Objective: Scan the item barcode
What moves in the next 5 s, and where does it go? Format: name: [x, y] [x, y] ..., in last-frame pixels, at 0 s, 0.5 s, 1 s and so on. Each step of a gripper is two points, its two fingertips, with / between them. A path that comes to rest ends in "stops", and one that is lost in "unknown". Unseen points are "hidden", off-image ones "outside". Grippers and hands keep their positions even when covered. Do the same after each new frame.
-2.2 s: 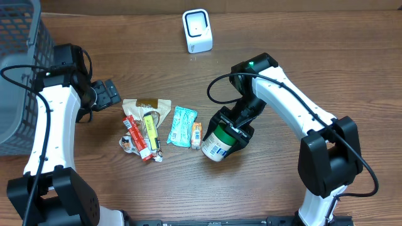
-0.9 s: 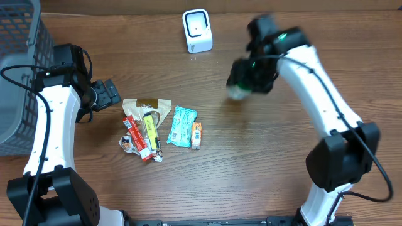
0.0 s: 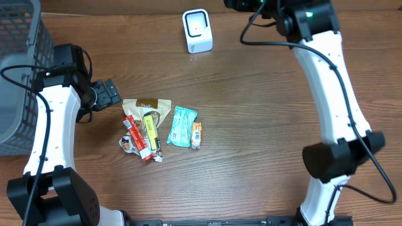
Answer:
white jar with green lid: hidden hidden [201, 5] [187, 7] [192, 5] [194, 7] hidden [346, 60] [341, 98] stops
robot's right gripper: outside [207, 1]/[223, 1] [193, 2]/[208, 1] [182, 9]/[197, 7] [187, 10]/[202, 8] [192, 10]/[207, 7] outside [338, 60]/[355, 71] [334, 93]/[348, 105] [332, 88]/[356, 107] [313, 72]/[332, 86]

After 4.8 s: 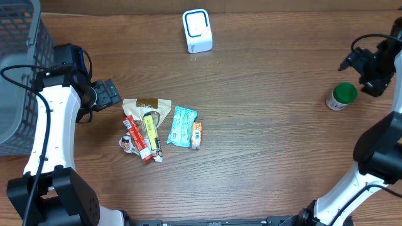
small orange tissue pack: [197, 136] [197, 136] [197, 136] [197, 136] [220, 124] [242, 115] [237, 120] [236, 121] [236, 121] [236, 121] [231, 121]
robot's right gripper: [338, 70]/[359, 88] [259, 83]/[280, 90] [196, 131]/[217, 128] [191, 137]/[209, 134] [212, 134]/[215, 134] [243, 114]/[246, 113] [230, 120]/[241, 118] [237, 115]/[249, 114] [241, 118]/[249, 117] [237, 123]/[245, 122] [236, 124]/[244, 123]

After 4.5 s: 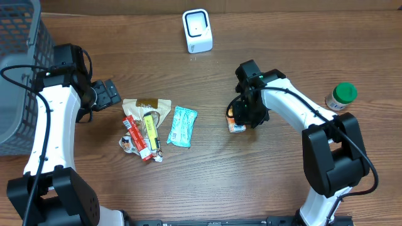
small orange tissue pack: [236, 121] [231, 121] [226, 121] [214, 121] [200, 120] [199, 120] [199, 120] [199, 119] [199, 119] [208, 113] [218, 77]
robot's right gripper: [237, 123]/[245, 122] [236, 124]/[244, 123] [237, 123]/[238, 123] [214, 119]/[214, 119] [204, 122]/[204, 122] [204, 122]/[204, 122] [204, 123]/[204, 123] [203, 122]/[203, 122] [203, 120]/[203, 120] [217, 116]/[217, 116] [222, 87]/[222, 87]

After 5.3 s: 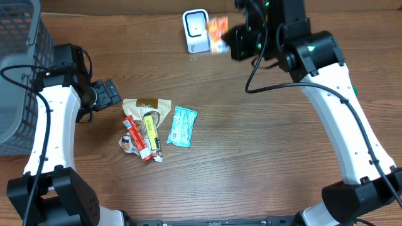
small orange tissue pack: [218, 35] [225, 14] [217, 5] [196, 11] [198, 17] [199, 16] [206, 6] [265, 53] [301, 87] [309, 105] [309, 107]
robot's right gripper: [226, 38]/[226, 38] [233, 20]/[233, 20] [215, 3]/[215, 3] [202, 17]/[202, 17] [201, 18]/[202, 18] [202, 19]/[202, 19] [213, 13]/[213, 13] [275, 56]/[275, 56] [305, 90]/[306, 91] [303, 91]/[321, 94] [284, 86]/[301, 87]

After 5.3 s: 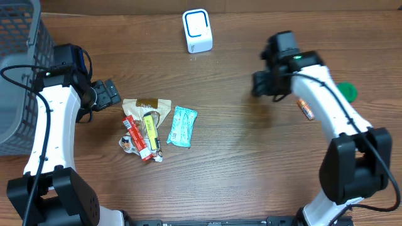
teal flat packet: [182, 126] [182, 126] [182, 126] [182, 126] [181, 126] [187, 126] [198, 124] stops
robot's right gripper: [254, 90]/[271, 88] [200, 112]/[217, 107] [178, 112]/[195, 111] [183, 117]/[193, 117] [182, 117]/[193, 117] [187, 122]/[195, 122] [208, 113]/[216, 114] [209, 118]/[212, 119] [212, 139]/[214, 139] [183, 141]/[186, 142] [188, 99]/[206, 98]

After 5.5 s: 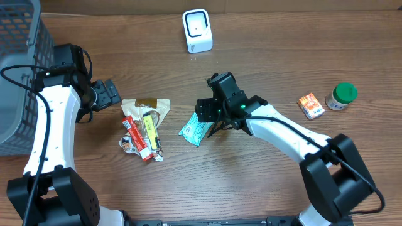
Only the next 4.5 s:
teal flat packet: [197, 127] [197, 126] [195, 125] [205, 127] [224, 112] [229, 112] [232, 113] [232, 112] [234, 101] [236, 85]
robot's right gripper: [197, 110]/[216, 107] [200, 115]/[217, 113] [201, 119]/[217, 117] [215, 118]/[215, 118] [233, 103]/[234, 103] [240, 109]/[241, 109] [243, 109]/[244, 109] [244, 108]/[244, 109] [243, 106]/[244, 106] [247, 43]/[248, 43]

